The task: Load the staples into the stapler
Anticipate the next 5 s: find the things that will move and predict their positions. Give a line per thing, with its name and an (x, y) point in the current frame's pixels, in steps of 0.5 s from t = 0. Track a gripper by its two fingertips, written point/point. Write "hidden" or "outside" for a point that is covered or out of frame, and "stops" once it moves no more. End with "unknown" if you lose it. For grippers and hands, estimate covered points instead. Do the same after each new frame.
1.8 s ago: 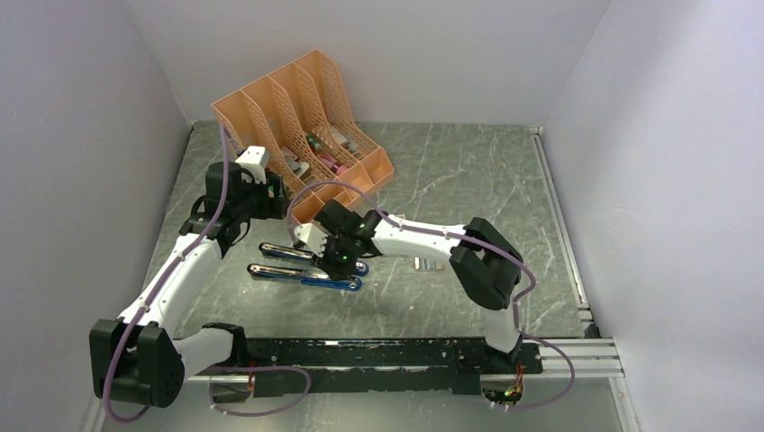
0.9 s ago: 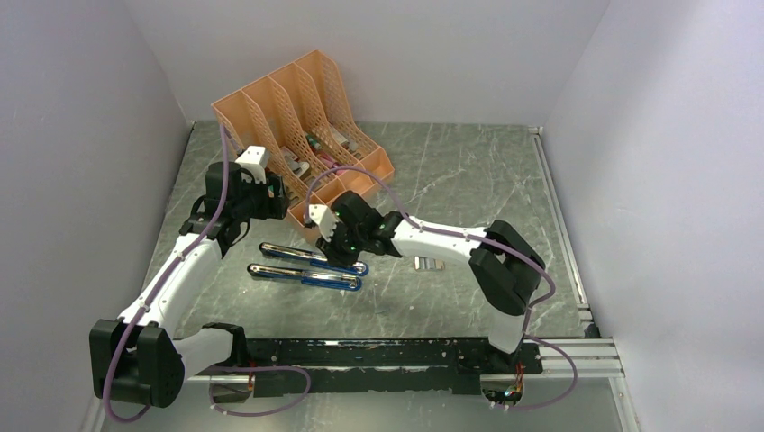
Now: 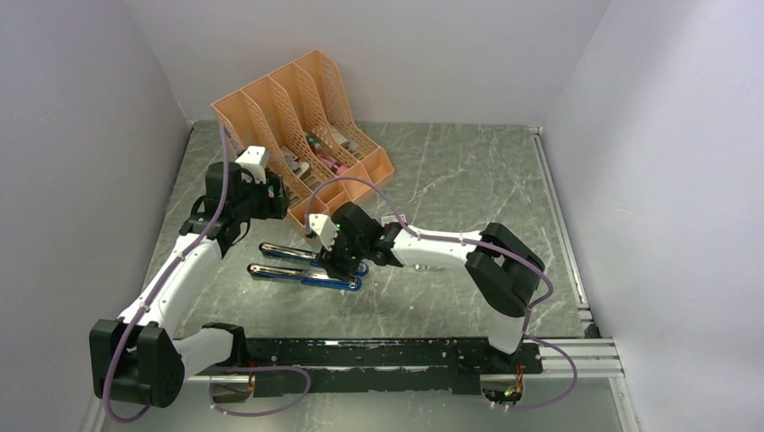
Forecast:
silver staple strip: (318, 274) (318, 274) (319, 275) (323, 277) (327, 279) (328, 280) (329, 281) (347, 291) (371, 304) (382, 310) (382, 310)
robot's right gripper: (329, 275)/(336, 257) (330, 276)/(338, 256) (331, 277)/(338, 257) (338, 279)/(345, 259) (344, 284)/(352, 264) (349, 286)/(356, 266) (353, 288)/(359, 268) (355, 280)/(361, 261) (378, 299)/(378, 281) (385, 312)/(382, 294) (386, 311)/(383, 298)

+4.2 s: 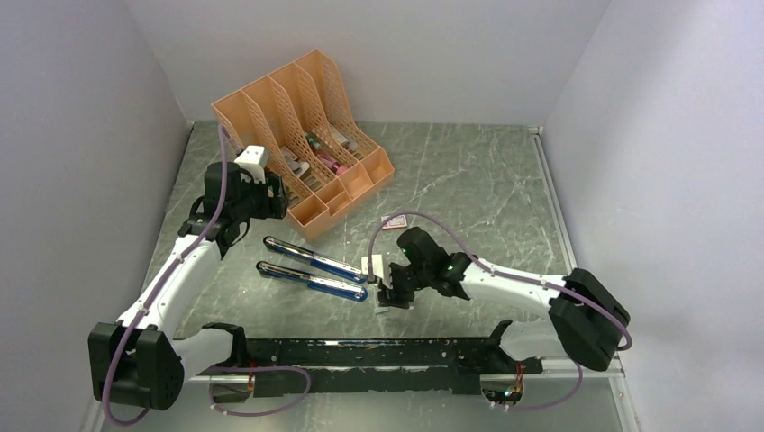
silver staple strip: (382, 310) (382, 310) (382, 310) (381, 311) (377, 311) hidden hidden (335, 309) stops
robot's right gripper: (379, 304)/(378, 288) (386, 312)/(382, 295) (385, 313)/(383, 301) (387, 314)/(385, 307) (382, 314)/(381, 310) (354, 307)/(353, 302) (338, 312)/(338, 304) (339, 320)/(339, 306) (340, 317)/(340, 307) stops

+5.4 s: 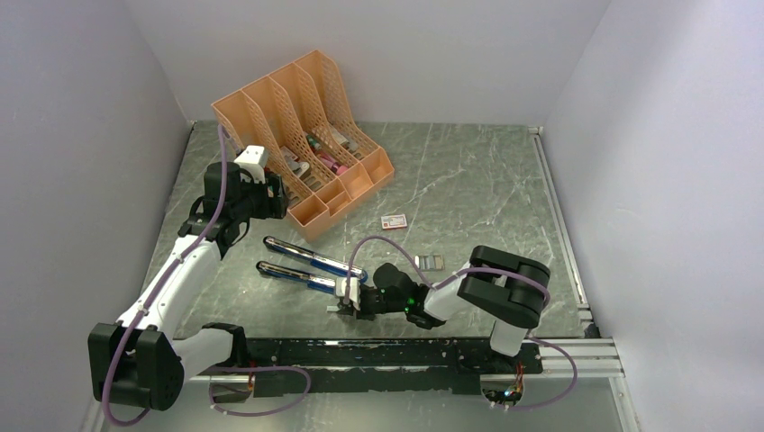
silver staple strip: (334, 309) (334, 295) (344, 258) (339, 267) (333, 280) stops
robot's right gripper: (338, 310)/(338, 306) (338, 297)/(338, 292) (346, 261)/(347, 257) (344, 271)/(344, 267) (340, 281)/(341, 277) (339, 283)/(340, 279) stops

